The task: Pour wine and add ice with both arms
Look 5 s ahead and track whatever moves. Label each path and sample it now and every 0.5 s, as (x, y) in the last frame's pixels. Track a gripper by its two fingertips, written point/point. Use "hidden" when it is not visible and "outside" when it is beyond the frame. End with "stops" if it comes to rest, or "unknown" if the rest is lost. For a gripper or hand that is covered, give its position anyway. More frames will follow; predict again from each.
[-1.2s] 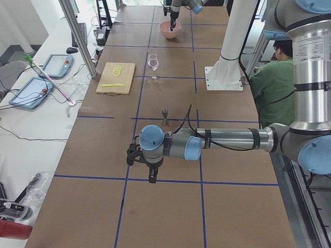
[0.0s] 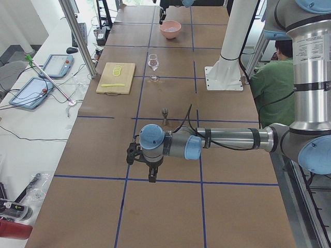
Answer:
clear ice cube: (161, 24) (158, 31) (156, 39) (155, 45) (154, 50) (154, 55) (154, 59) (154, 64) (154, 67) stops
robot's left gripper: (154, 178)/(157, 160) (153, 177)/(156, 159) (152, 176)/(155, 158) (152, 176)/(155, 158) (153, 177)/(156, 159) (154, 177)/(157, 159) (154, 178)/(156, 159) (154, 178)/(157, 159) (152, 176)/(155, 158) (150, 173)/(154, 155) (150, 173)/(154, 155)
robot's right gripper: (160, 26)/(160, 25) (156, 31)/(156, 30) (154, 43)/(154, 42) (154, 52)/(154, 51) (154, 56)/(154, 55) (151, 56)/(151, 54) (152, 57)/(152, 55) (152, 58)/(154, 51) (148, 48)/(149, 40) (147, 26)/(147, 20) (152, 13)/(150, 7)

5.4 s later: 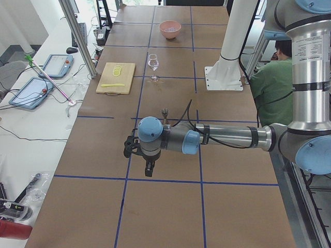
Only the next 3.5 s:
robot's right gripper: (163, 5)/outside (172, 4)/outside stops

